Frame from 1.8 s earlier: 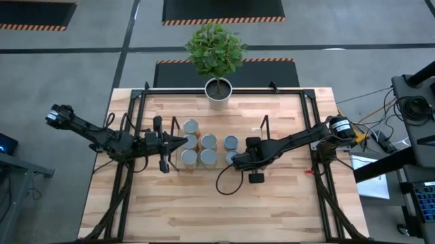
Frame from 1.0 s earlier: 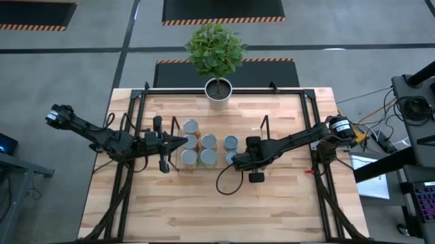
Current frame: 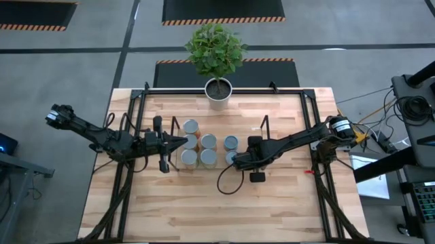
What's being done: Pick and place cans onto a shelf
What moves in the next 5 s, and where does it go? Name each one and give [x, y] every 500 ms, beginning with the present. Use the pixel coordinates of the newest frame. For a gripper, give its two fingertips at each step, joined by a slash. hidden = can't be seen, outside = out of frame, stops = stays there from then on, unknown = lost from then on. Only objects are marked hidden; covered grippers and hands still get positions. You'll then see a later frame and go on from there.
robot's right gripper: [252, 161]/[252, 160] [250, 159]/[250, 159] [242, 158]/[242, 158] [243, 159]/[243, 158] [242, 159]/[242, 158] [240, 159]/[239, 159] [238, 155]/[238, 155] [229, 143]/[229, 143] stops

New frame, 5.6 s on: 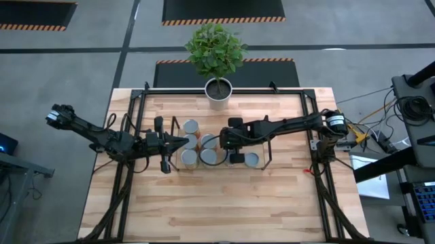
robot's left gripper: [189, 140]/[189, 140] [189, 140]/[189, 140] [189, 140]/[189, 140] [189, 140]/[189, 140] [189, 140]/[189, 140] [190, 141]/[190, 141] [186, 149]/[186, 149] [175, 147]/[175, 147] [170, 132]/[170, 132] [163, 135]/[163, 135] [165, 137]/[165, 137]
robot's right gripper: [228, 141]/[228, 141] [227, 146]/[227, 145] [226, 160]/[226, 160] [228, 159]/[228, 159] [229, 157]/[229, 157] [235, 156]/[235, 155] [260, 147]/[260, 147] [270, 143]/[270, 142] [277, 140]/[277, 139] [284, 138]/[284, 137] [281, 141]/[281, 141]

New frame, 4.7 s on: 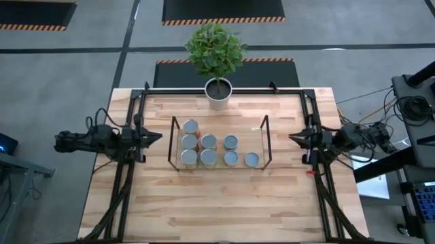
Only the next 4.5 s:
robot's left gripper: [163, 135]/[163, 135] [169, 140]/[169, 140] stops
robot's right gripper: [284, 138]/[284, 138] [277, 145]/[277, 145] [275, 148]/[275, 147] stops

